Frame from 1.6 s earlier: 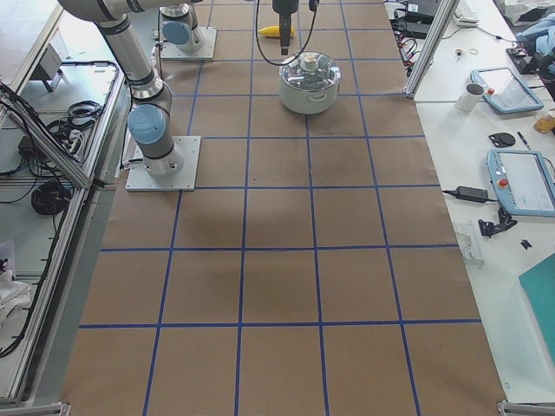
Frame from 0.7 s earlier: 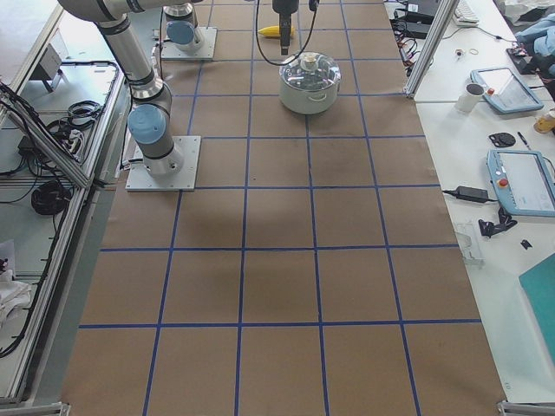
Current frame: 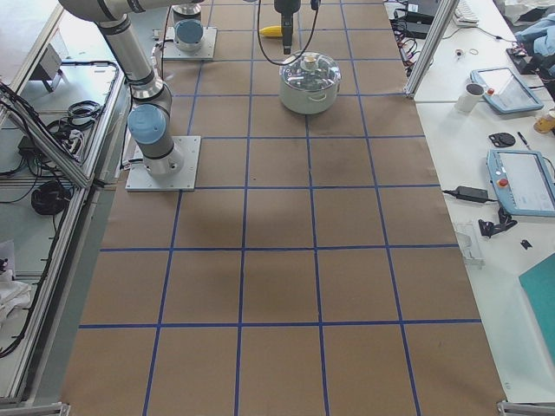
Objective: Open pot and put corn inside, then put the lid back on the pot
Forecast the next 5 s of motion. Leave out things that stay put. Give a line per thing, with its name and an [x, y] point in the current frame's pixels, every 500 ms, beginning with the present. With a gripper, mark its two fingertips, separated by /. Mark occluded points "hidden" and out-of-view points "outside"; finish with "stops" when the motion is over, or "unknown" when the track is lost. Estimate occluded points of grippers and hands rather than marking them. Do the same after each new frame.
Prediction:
glass pot lid: [310, 70] [310, 70] [310, 70] [310, 70] [310, 70] [310, 70] [310, 70] [309, 69] [303, 70] [296, 71] [293, 72]
yellow corn cob: [276, 31] [276, 31] [276, 31] hidden hidden hidden hidden hidden hidden hidden [314, 40]
robot's left gripper: outside/[296, 3] [290, 15]/[290, 23] [281, 23]/[280, 32] [281, 30]/[280, 39] [281, 36]/[281, 40] [286, 17]/[287, 22] [300, 5]/[300, 9] [311, 7]/[311, 10] [313, 14]/[313, 17] [316, 25]/[317, 28] [324, 47]/[324, 49]
robot's right gripper: [288, 40]/[288, 56] [307, 40]/[308, 57] [318, 48]/[317, 63] [318, 55]/[317, 70] [313, 60]/[313, 73] [311, 62]/[310, 73] [311, 64]/[311, 72] [312, 62]/[312, 69] [313, 50]/[313, 59] [299, 58]/[300, 67] [293, 60]/[293, 70]

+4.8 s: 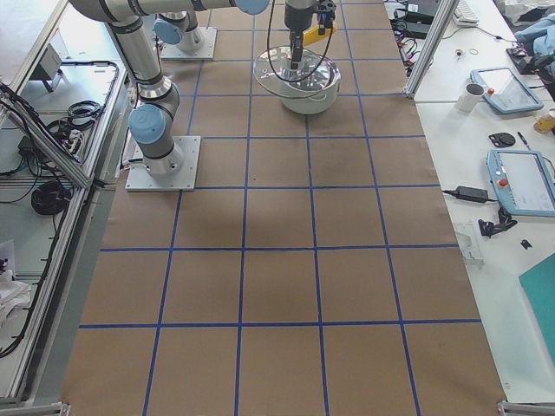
glass pot lid: [293, 72] [292, 72] [292, 71] [292, 71] [293, 72] [298, 70] [307, 66] [315, 63] [312, 65] [310, 66] [308, 68]
yellow corn cob: [316, 35] [313, 47] [310, 59] [308, 70] [309, 79] stops
robot's left gripper: [320, 37]/[321, 40] [325, 52]/[325, 54] [318, 60]/[318, 63] [314, 69]/[314, 72] [310, 66]/[312, 72] [313, 44]/[313, 55] [318, 14]/[318, 26] outside/[319, 4] outside outside outside/[304, 1]
robot's right gripper: [294, 59]/[295, 69] [292, 60]/[293, 69] [292, 59]/[293, 69] [292, 58]/[293, 68] [293, 59]/[293, 69] [293, 59]/[294, 69] [300, 52]/[300, 62] [316, 54]/[316, 62] [313, 58]/[314, 66] [310, 61]/[311, 68] [309, 61]/[310, 68]

